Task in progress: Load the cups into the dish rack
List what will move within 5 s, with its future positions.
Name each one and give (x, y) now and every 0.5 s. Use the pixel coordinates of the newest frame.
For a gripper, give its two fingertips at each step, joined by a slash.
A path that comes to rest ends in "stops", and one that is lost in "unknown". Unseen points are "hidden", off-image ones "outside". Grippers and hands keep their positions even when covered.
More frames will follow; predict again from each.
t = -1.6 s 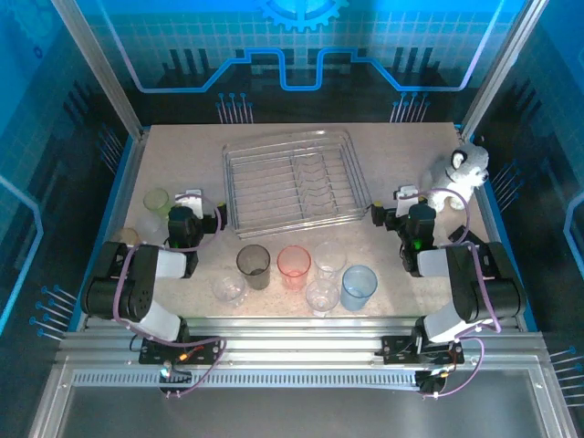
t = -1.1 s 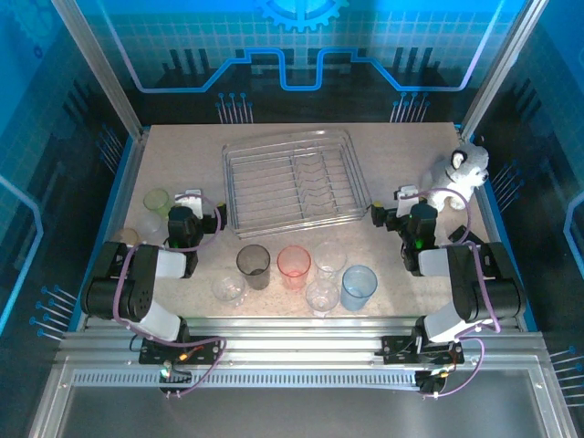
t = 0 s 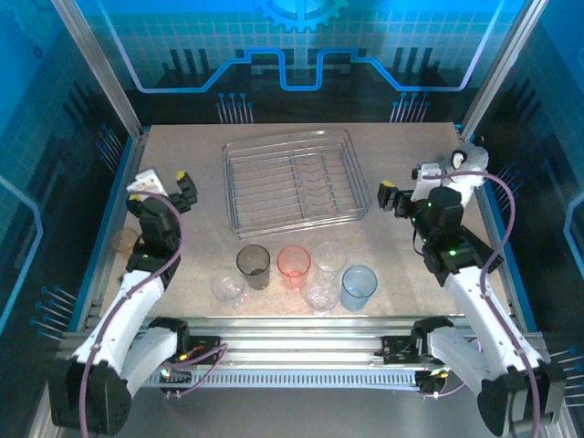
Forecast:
blue plastic cup: (358, 287) (358, 287) (358, 287) (364, 283) (365, 267) (334, 214) (312, 194) (300, 197) (278, 195) (247, 189) (240, 182)
robot's left gripper: (144, 189)/(178, 175) (161, 214)/(195, 202) (178, 224)/(209, 215) (183, 225)/(214, 216) (195, 215)/(223, 210) (249, 195)/(262, 198) (282, 196)/(286, 208) (286, 195)/(287, 205) (274, 194)/(282, 200) (218, 193)/(241, 188) (209, 191)/(235, 190)
robot's right gripper: (386, 183)/(417, 181) (368, 254)/(389, 253) (369, 284)/(387, 282) (375, 281)/(381, 280) (393, 260)/(394, 260) (375, 196)/(376, 196) (337, 189)/(337, 189) (321, 194)/(321, 194) (324, 184)/(337, 182) (364, 186)/(384, 186) (367, 189)/(371, 188)

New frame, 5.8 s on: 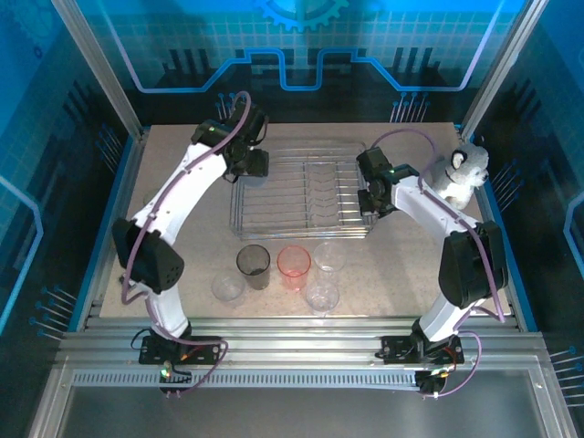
blue plastic cup: (254, 170) (255, 170) (256, 170) (256, 179) (259, 195) (267, 198) (276, 201) (280, 201) (282, 197) (283, 194) (285, 181)
robot's left gripper: (234, 167)/(257, 168) (240, 166)/(262, 167) (240, 168)/(261, 168) (235, 165)/(266, 164) (230, 167)/(261, 165) (215, 196)/(248, 192) (182, 207)/(217, 200) (181, 217)/(216, 211) (187, 220)/(221, 216) (194, 225)/(228, 226) (197, 223)/(230, 225)
robot's right gripper: (375, 208)/(376, 208) (381, 204)/(399, 203) (396, 213)/(416, 213) (396, 219)/(417, 219) (393, 222)/(418, 222) (336, 214)/(361, 210) (256, 191)/(287, 186) (266, 198)/(296, 192) (271, 197)/(299, 193) (270, 191)/(295, 190) (273, 197)/(294, 195)

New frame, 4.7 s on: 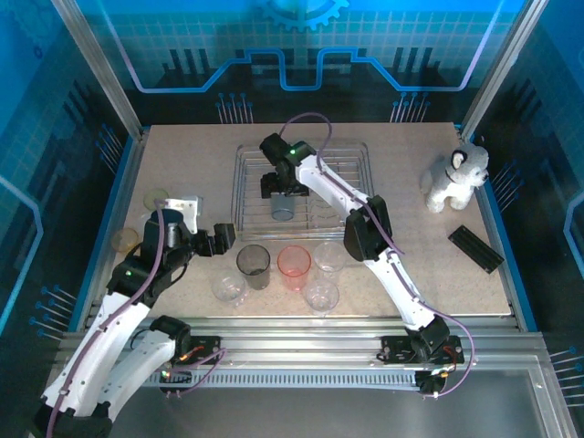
blue plastic cup: (284, 193) (285, 173) (289, 155) (299, 146) (301, 150) (299, 152) (293, 152) (285, 152) (278, 156) (270, 164) (263, 173)
robot's left gripper: (196, 224)/(229, 226) (198, 221)/(231, 225) (223, 194)/(251, 210) (279, 175)/(304, 202) (280, 163)/(315, 184) (278, 166)/(304, 175) (279, 168)/(302, 174) (273, 168)/(296, 172) (249, 168)/(272, 167) (204, 148)/(229, 145) (241, 162)/(262, 162)
robot's right gripper: (270, 195)/(295, 194) (268, 196)/(290, 195) (278, 140)/(292, 154) (285, 132)/(294, 148) (287, 138)/(296, 154) (284, 141)/(294, 157) (284, 141)/(295, 158) (278, 143)/(295, 160) (278, 153)/(299, 167) (350, 176)/(383, 179) (365, 205)/(392, 203)

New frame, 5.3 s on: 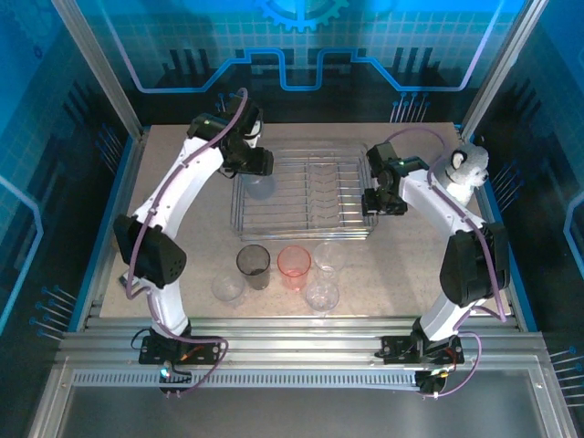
blue plastic cup: (258, 178) (257, 177) (255, 177) (256, 174) (256, 168) stops
robot's left gripper: (244, 168)/(265, 170) (245, 166)/(264, 168) (242, 165)/(261, 167) (245, 163)/(263, 165) (244, 156)/(262, 157) (242, 153)/(260, 153) (242, 150)/(264, 151) (229, 141)/(259, 142) (195, 147)/(231, 146) (190, 191)/(222, 186) (194, 202)/(225, 197)
robot's right gripper: (370, 212)/(388, 212) (374, 217)/(374, 217) (373, 221)/(374, 221) (374, 223)/(374, 223) (374, 223)/(375, 223) (371, 228)/(381, 227) (370, 229)/(384, 228) (366, 226)/(393, 225) (355, 239)/(374, 238) (343, 261)/(357, 259) (342, 260)/(351, 259)

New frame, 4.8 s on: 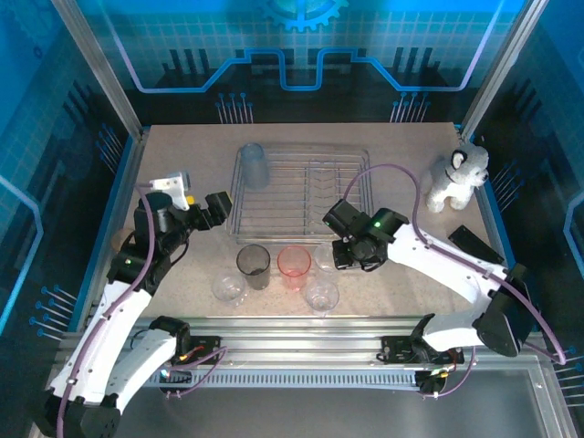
clear plastic cup: (328, 264) (333, 261) (361, 232) (341, 199) (313, 186) (306, 185) (278, 177) (250, 191) stops
robot's left gripper: (193, 198)/(224, 193) (196, 207)/(227, 202) (225, 193)/(247, 193) (279, 192)/(288, 201) (289, 185)/(292, 195) (292, 184)/(291, 188) (246, 165)/(264, 164) (232, 186)/(253, 189) (236, 180)/(256, 184) (236, 182)/(256, 187) (233, 176)/(261, 183)
robot's right gripper: (342, 260)/(353, 259) (350, 256)/(351, 256) (404, 236)/(404, 236) (365, 190)/(365, 190) (340, 185)/(340, 185) (333, 181)/(333, 181) (372, 198)/(388, 201) (391, 223)/(409, 226) (390, 226)/(409, 229) (391, 228)/(410, 231) (385, 236)/(410, 240)

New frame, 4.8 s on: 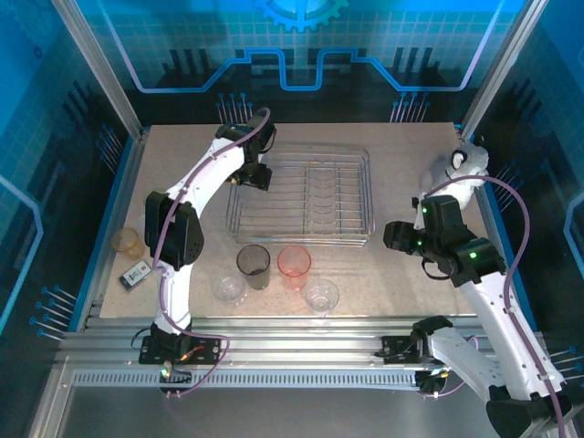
red plastic cup: (294, 267) (294, 267) (294, 267) (294, 267) (294, 267) (302, 251) (323, 215) (307, 199) (291, 197) (277, 196) (262, 195)
robot's left gripper: (235, 181)/(258, 186) (232, 173)/(263, 181) (203, 168)/(240, 169) (188, 214)/(223, 208) (191, 217)/(225, 210) (194, 217)/(227, 210) (231, 193)/(252, 202) (261, 193)/(269, 205) (272, 195)/(273, 209) (273, 199)/(273, 206) (240, 182)/(257, 181)
robot's right gripper: (390, 232)/(411, 235) (375, 236)/(398, 238) (319, 246)/(342, 240) (294, 254)/(313, 247) (303, 255)/(311, 251) (311, 252)/(311, 251) (352, 210)/(352, 210) (337, 193)/(337, 193) (321, 193)/(321, 193) (315, 193)/(317, 192) (372, 199)/(385, 201)

